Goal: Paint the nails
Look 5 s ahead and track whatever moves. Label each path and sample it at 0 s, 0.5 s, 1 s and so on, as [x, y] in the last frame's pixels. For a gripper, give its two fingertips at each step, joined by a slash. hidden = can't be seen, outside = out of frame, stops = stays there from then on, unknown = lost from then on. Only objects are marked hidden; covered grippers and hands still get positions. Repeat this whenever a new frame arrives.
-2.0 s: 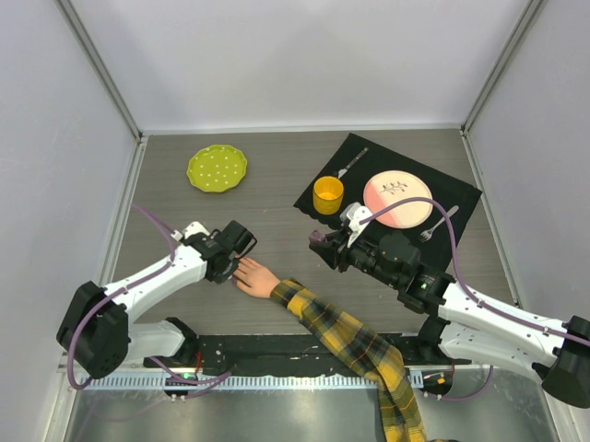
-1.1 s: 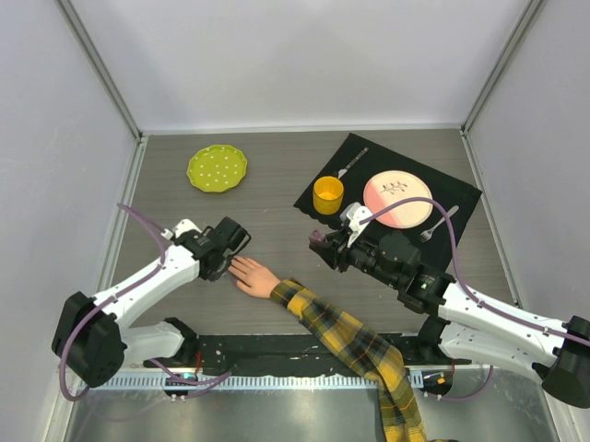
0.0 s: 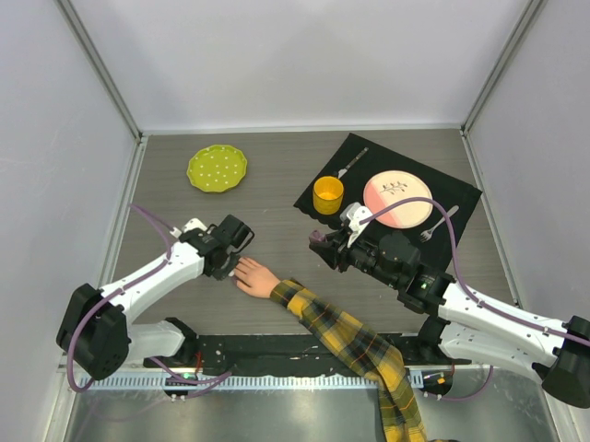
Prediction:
purple nail polish bottle: [317, 237] [317, 237] [317, 237] [317, 237] [317, 237] [317, 237] [317, 237] [317, 238] [317, 242] [314, 248] [311, 253]
white nail polish brush cap: [230, 274] [229, 274] [224, 274] [226, 274] [228, 274] [228, 274] [227, 273] [220, 262] [227, 248] [260, 234] [282, 238]
robot's left gripper: [224, 270]/[228, 267] [221, 272]/[225, 269] [216, 271]/[219, 268] [217, 269]/[221, 265] [222, 271]/[226, 268] [223, 272]/[226, 269] [220, 270]/[223, 266] [205, 261]/[209, 258] [221, 246]/[225, 244] [259, 225]/[263, 225] [281, 231]/[285, 232]
robot's right gripper: [312, 244]/[317, 238] [312, 244]/[317, 238] [312, 244]/[317, 238] [312, 244]/[317, 238] [312, 244]/[317, 238] [312, 244]/[317, 238] [312, 244]/[317, 238] [312, 244]/[317, 238] [315, 247]/[320, 241] [309, 258]/[313, 251] [307, 260]/[311, 254]

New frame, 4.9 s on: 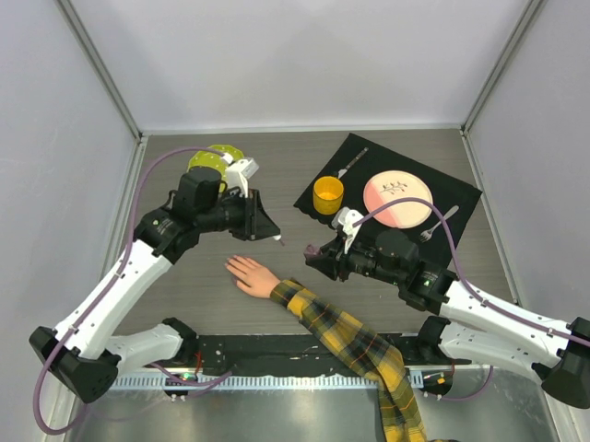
purple nail polish bottle: [312, 252] [311, 253] [309, 255] [309, 255] [309, 255] [309, 256] [311, 257] [313, 258] [315, 250] [315, 240] [313, 238]
white nail polish brush cap: [277, 238] [293, 240] [298, 240] [300, 241] [301, 242] [303, 245] [306, 248] [310, 251] [313, 243] [315, 234] [313, 231]
robot's left gripper: [276, 229]/[279, 230] [291, 231]/[295, 233] [295, 230]/[299, 231] [299, 232]/[302, 234] [300, 233]/[304, 235] [303, 236]/[307, 238] [305, 238]/[308, 239] [311, 244]/[315, 246] [318, 234]/[322, 236] [318, 222]/[322, 224] [316, 220]/[320, 222]
robot's right gripper: [308, 260]/[312, 253] [307, 261]/[311, 255] [306, 263]/[309, 256] [305, 264]/[309, 257] [305, 264]/[309, 257] [305, 264]/[309, 257] [306, 264]/[309, 257] [310, 263]/[313, 256] [310, 254]/[314, 247] [309, 244]/[313, 238] [307, 242]/[311, 236]

